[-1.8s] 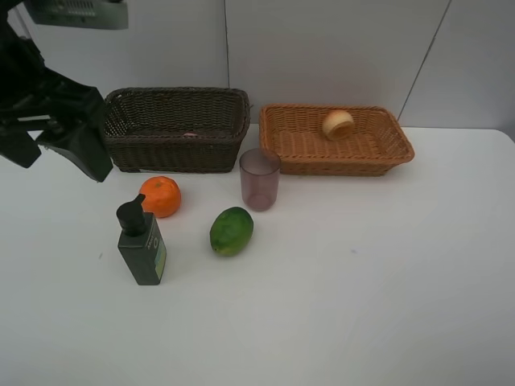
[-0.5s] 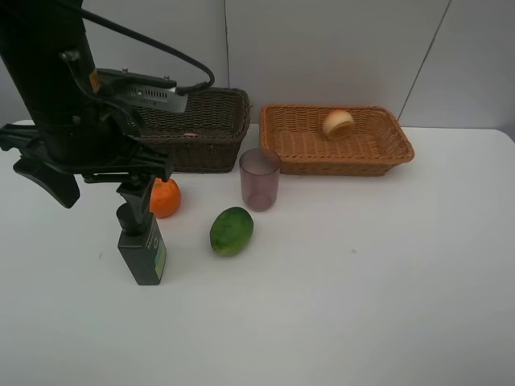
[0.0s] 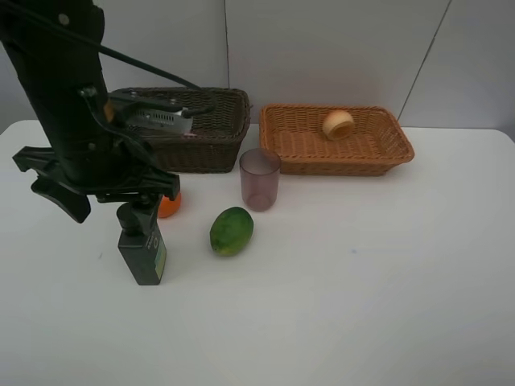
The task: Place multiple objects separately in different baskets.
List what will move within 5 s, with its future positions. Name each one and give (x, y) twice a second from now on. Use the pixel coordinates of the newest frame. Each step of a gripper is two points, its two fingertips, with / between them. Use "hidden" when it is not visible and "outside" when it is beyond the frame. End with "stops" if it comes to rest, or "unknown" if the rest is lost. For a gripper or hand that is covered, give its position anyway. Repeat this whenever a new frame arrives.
dark green pump bottle: (142, 244) (142, 244) (142, 244) (143, 244) (143, 243) (143, 237) (148, 208) (157, 142) (139, 81) (127, 79) (131, 93)
robot gripper: (81, 223)/(148, 234) (97, 234)/(161, 245) (110, 246)/(171, 257) (120, 246)/(162, 254) (127, 245)/(155, 252) (126, 239)/(155, 245) (129, 208)/(160, 216) (137, 139)/(168, 147) (120, 78)/(149, 84) (110, 78)/(136, 81) (116, 91)/(140, 94)

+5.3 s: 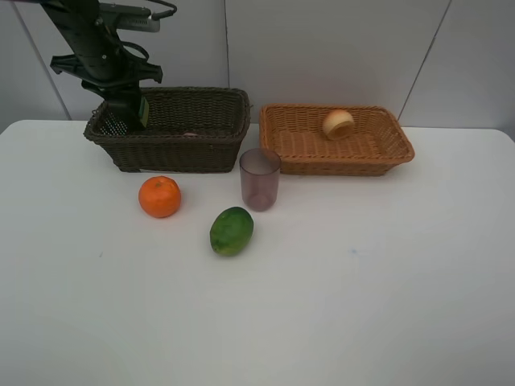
dark green pump bottle: (126, 102) (133, 105) (140, 109) (147, 111) stops
robot gripper: (112, 100)/(134, 103) (118, 103)/(141, 106) (117, 103)/(148, 109) (111, 100)/(154, 110) (110, 95)/(154, 105) (123, 73)/(170, 85) (178, 71)/(220, 91) (209, 87)/(247, 111) (228, 115)/(261, 140) (247, 144)/(276, 170) (256, 162)/(281, 190)

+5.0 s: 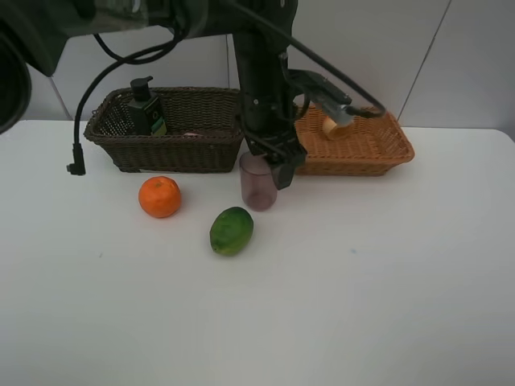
translucent purple cup: (259, 179) (259, 179) (259, 179) (259, 179) (259, 179) (258, 177) (256, 174) (255, 171) (260, 158) (262, 127) (241, 86)
robot gripper: (256, 162)/(281, 190) (257, 172)/(282, 201) (256, 175)/(279, 205) (258, 186)/(278, 217) (261, 190)/(270, 204) (261, 189)/(267, 198) (260, 186)/(265, 195) (258, 184)/(263, 193) (264, 171)/(269, 180) (267, 140)/(273, 148) (249, 100)/(256, 106)

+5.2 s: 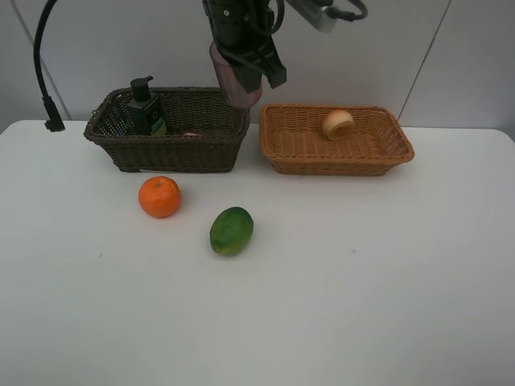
translucent purple cup: (235, 73) (203, 71) (182, 77) (190, 98) (195, 105) (204, 112) stops
robot gripper: (243, 87)/(250, 92) (213, 82)/(220, 87) (192, 86)/(198, 90) (198, 103)/(204, 107) (202, 107)/(210, 111) (198, 104)/(219, 113) (186, 99)/(219, 113) (183, 87)/(220, 103) (195, 77)/(237, 95) (192, 89)/(236, 111) (172, 125)/(216, 150)

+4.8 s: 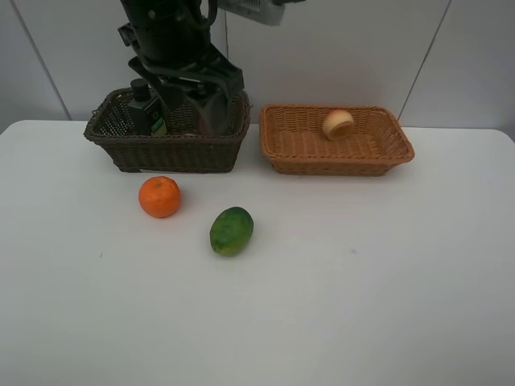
robot gripper: (172, 110)/(218, 133) (171, 146)/(213, 174) (180, 171)/(225, 196) (190, 196)/(237, 217) (199, 215)/(248, 234) (207, 214)/(256, 235) (208, 228)/(253, 249) (210, 233)/(253, 254) (212, 233)/(251, 252) (214, 234)/(248, 249) (212, 229)/(247, 245)

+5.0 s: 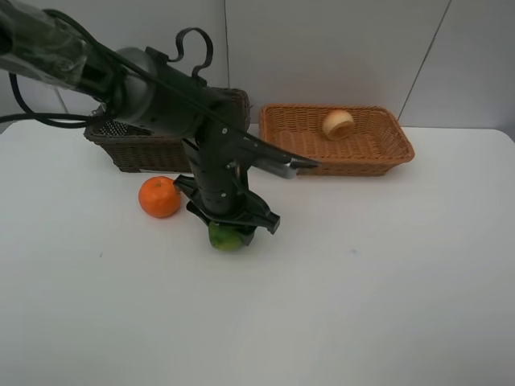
green mango: (229, 227) (245, 192) (286, 128) (298, 106) (311, 106) (308, 116) (303, 119) (297, 124) (285, 128) stops
robot gripper: (212, 229)/(247, 245) (228, 193)/(265, 210) (269, 128)/(308, 140) (283, 107)/(317, 113) (296, 108)/(328, 115) (293, 118)/(325, 126) (286, 119)/(320, 128) (282, 117)/(323, 127) (285, 117)/(325, 129) (294, 120)/(330, 134) (302, 124)/(333, 138)

